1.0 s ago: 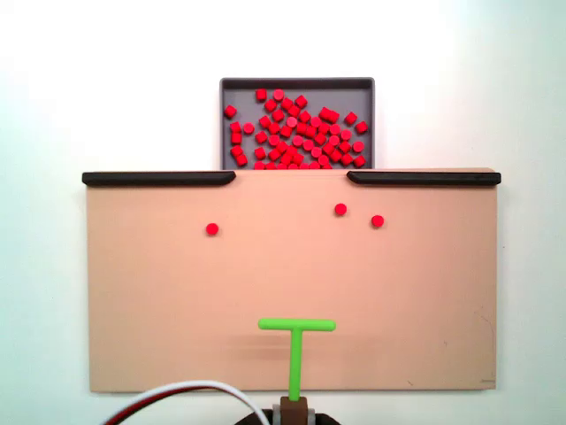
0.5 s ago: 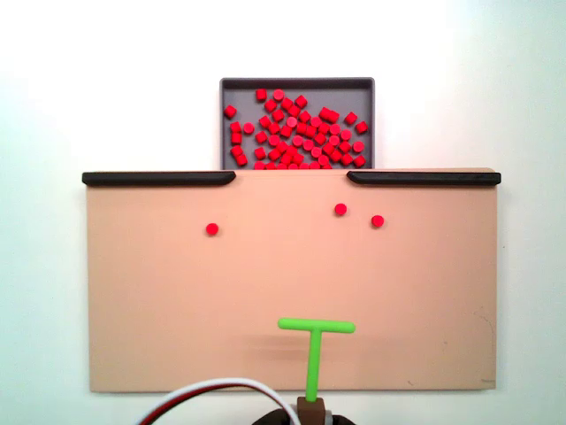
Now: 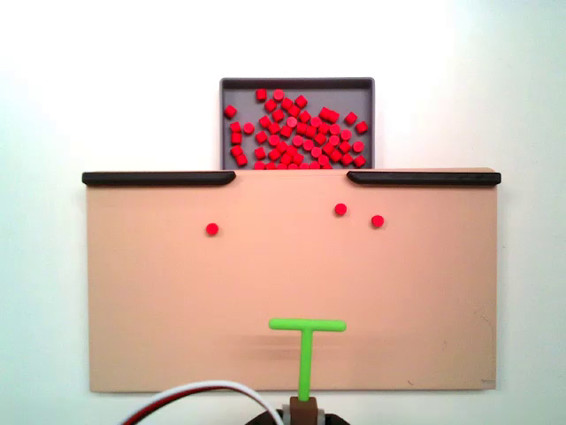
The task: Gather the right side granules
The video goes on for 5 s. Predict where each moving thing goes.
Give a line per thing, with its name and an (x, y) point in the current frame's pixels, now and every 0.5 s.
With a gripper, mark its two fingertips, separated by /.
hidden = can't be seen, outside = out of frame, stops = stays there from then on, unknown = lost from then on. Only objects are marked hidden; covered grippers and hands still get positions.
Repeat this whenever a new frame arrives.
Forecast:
red cylindrical granule: (378, 221) (378, 221) (378, 221) (378, 221) (378, 221) (378, 221) (378, 221) (378, 221) (378, 221) (374, 220) (341, 215)
green T-shaped pusher: (307, 359) (296, 359) (293, 359) (290, 358) (293, 357) (338, 357) (396, 341) (422, 291) (418, 251) (407, 237) (377, 230)
black robot gripper: (286, 408)/(321, 411) (275, 408)/(310, 411) (272, 408)/(307, 411) (272, 408)/(306, 410) (291, 411)/(323, 405) (364, 414)/(389, 393) (438, 388)/(454, 360) (466, 328)/(478, 299) (461, 285)/(471, 257) (445, 267)/(454, 239) (417, 256)/(423, 228)

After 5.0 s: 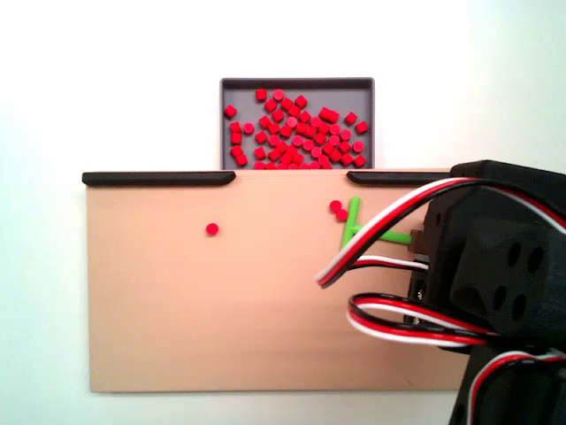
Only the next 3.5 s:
red cylindrical granule: (341, 215) (309, 214) (295, 213) stops
red cylindrical granule: (335, 206) hidden hidden (294, 202) stops
green T-shaped pusher: (377, 230) (346, 226) (338, 233) (352, 256) (274, 359) (286, 378) (300, 375) (316, 367)
black robot gripper: (417, 256)/(423, 228) (385, 247)/(389, 220) (374, 262)/(383, 237) (385, 309)/(407, 288) (270, 416)/(304, 413) outside outside (299, 421)/(334, 421)

